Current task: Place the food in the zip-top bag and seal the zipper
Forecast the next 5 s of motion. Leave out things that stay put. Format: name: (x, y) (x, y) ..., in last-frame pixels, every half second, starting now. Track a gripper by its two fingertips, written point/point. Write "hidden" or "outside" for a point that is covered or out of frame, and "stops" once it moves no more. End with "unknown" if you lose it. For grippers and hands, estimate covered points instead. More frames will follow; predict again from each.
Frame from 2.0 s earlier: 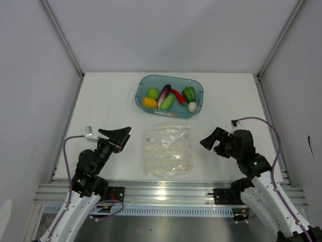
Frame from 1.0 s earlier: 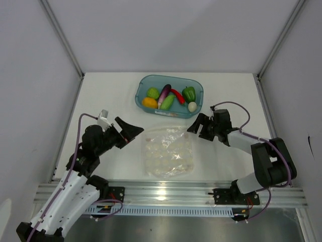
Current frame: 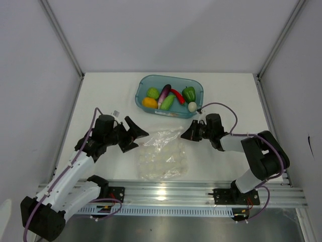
clear zip-top bag: (162, 153) (161, 148) (162, 149) (160, 148) (157, 150) (156, 151) (158, 154) (144, 139) (145, 132) (147, 130) (147, 130)
robot's left gripper: (138, 144)/(148, 134) (146, 145)/(152, 133) (151, 139)/(157, 125) (154, 136)/(161, 122) (151, 135)/(157, 120) (149, 136)/(155, 121) (152, 131)/(152, 130) (143, 122)/(143, 122) (134, 120)/(134, 120) (144, 125)/(144, 125) (144, 125)/(144, 125)
robot's right gripper: (181, 136)/(181, 136) (178, 129)/(178, 129) (179, 136)/(179, 136) (174, 132)/(174, 132) (170, 136)/(170, 136) (168, 138)/(168, 138) (168, 138)/(168, 138) (162, 142)/(171, 132) (166, 122)/(181, 113) (150, 128)/(162, 122) (145, 125)/(157, 119)

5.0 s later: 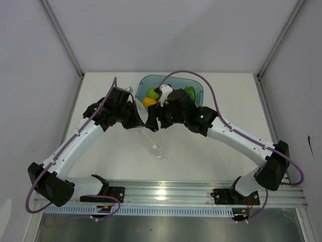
clear zip-top bag: (147, 130) (147, 128) (144, 127) (141, 128) (134, 129) (131, 129) (132, 128) (132, 128) (135, 128) (140, 132) (144, 134)
purple eggplant: (164, 95) (164, 95) (164, 95) (164, 95) (164, 95) (164, 95) (164, 95) (163, 95) (163, 92) (167, 78) (157, 100)
robot's left gripper: (144, 125)/(144, 125) (139, 125)/(139, 125) (131, 127)/(131, 127) (126, 131)/(126, 131) (122, 131)/(122, 131) (126, 128)/(126, 128) (129, 128)/(129, 128) (130, 127)/(130, 127) (132, 128)/(132, 128) (138, 125)/(138, 125) (141, 126)/(141, 126)
robot's right gripper: (146, 126)/(158, 119) (154, 124)/(154, 124) (162, 117)/(163, 117) (150, 124)/(163, 117) (156, 82)/(170, 79) (158, 92)/(171, 90) (161, 85)/(172, 86) (158, 93)/(168, 95) (160, 92)/(167, 93) (164, 70)/(172, 70) (153, 99)/(160, 95)

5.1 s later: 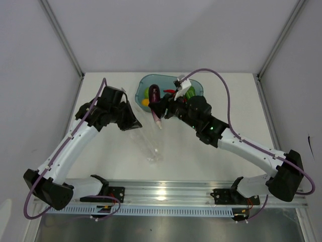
purple eggplant: (155, 104) (149, 111) (148, 120) (149, 129) (148, 138) (145, 145) (143, 147) stops
red chili pepper: (177, 95) (177, 95) (177, 95) (177, 95) hidden (177, 95) (177, 95) (178, 95) (176, 97) (174, 88) (172, 71)
robot's right gripper: (150, 103)/(157, 100) (144, 110)/(152, 106) (141, 119)/(150, 115) (141, 129)/(156, 121) (145, 104)/(161, 98) (169, 84)/(181, 82) (171, 88)/(181, 84) (171, 95)/(179, 91) (172, 99)/(178, 95) (174, 97)/(176, 95) (172, 73)/(175, 72)

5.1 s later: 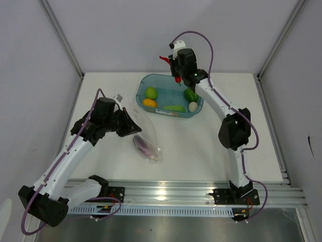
red chili pepper: (172, 69) (156, 89) (143, 109) (142, 122) (146, 128) (143, 138) (141, 141) stops
robot's right gripper: (172, 69)/(175, 67) (153, 88)/(157, 88) (142, 108)/(145, 107) (141, 118)/(144, 117) (141, 125)/(154, 120) (150, 100)/(164, 93) (170, 80)/(180, 74) (173, 98)/(179, 93) (172, 111)/(178, 106) (175, 113)/(179, 109) (174, 107)/(178, 103)

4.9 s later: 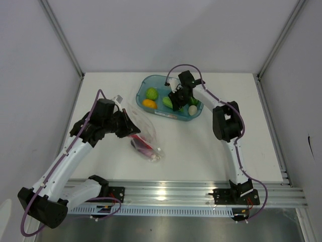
light green gourd: (173, 104) (174, 90) (157, 101) (140, 117) (143, 123) (145, 128) (144, 131) (140, 134) (137, 138) (140, 142) (140, 142)
robot's right gripper: (175, 110)/(178, 106) (176, 97)/(182, 94) (156, 111)/(162, 108) (139, 128)/(145, 125) (144, 132)/(150, 130) (145, 136)/(160, 129) (154, 113)/(169, 107) (197, 86)/(212, 88) (194, 93)/(208, 94) (190, 88)/(202, 89) (184, 94)/(197, 93)

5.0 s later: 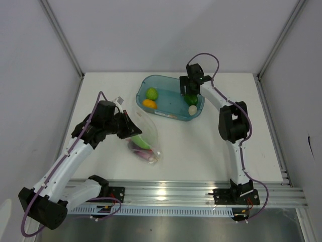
clear zip-top bag: (143, 137) (143, 137) (144, 138) (144, 138) (144, 138) (144, 139) (145, 140) (145, 140) (141, 140) (132, 141) (122, 141)
purple eggplant: (141, 152) (141, 152) (141, 152) (141, 152) (141, 152) (141, 152) (141, 152) (139, 152) (134, 154) (126, 157) (117, 159)
red chili pepper: (141, 147) (141, 147) (141, 147) (141, 147) (141, 147) (141, 147) (141, 147) (140, 148) (137, 151) (130, 154) (121, 155)
light green gourd: (140, 142) (140, 142) (142, 142) (142, 142) (142, 142) (141, 142) (140, 142) (137, 143) (133, 144) (125, 145) (113, 147)
green bell pepper: (191, 98) (190, 98) (188, 96) (165, 95) (150, 118) (148, 125) (151, 131) (150, 137) (145, 140) (136, 141) (126, 141)
robot's left gripper: (141, 132)/(141, 132) (141, 132)/(141, 132) (141, 135)/(141, 135) (141, 135)/(141, 135) (141, 135)/(141, 135) (141, 134)/(141, 134) (140, 135)/(140, 135) (140, 134)/(140, 134) (134, 127)/(134, 127) (124, 133)/(124, 133) (117, 132)/(117, 132)
robot's right gripper: (184, 94)/(197, 93) (185, 99)/(196, 97) (183, 97)/(194, 95) (160, 94)/(173, 91) (144, 121)/(156, 117) (142, 127)/(153, 122) (143, 128)/(155, 124) (141, 126)/(158, 119) (175, 84)/(194, 83) (165, 86)/(180, 84) (152, 95)/(163, 94)

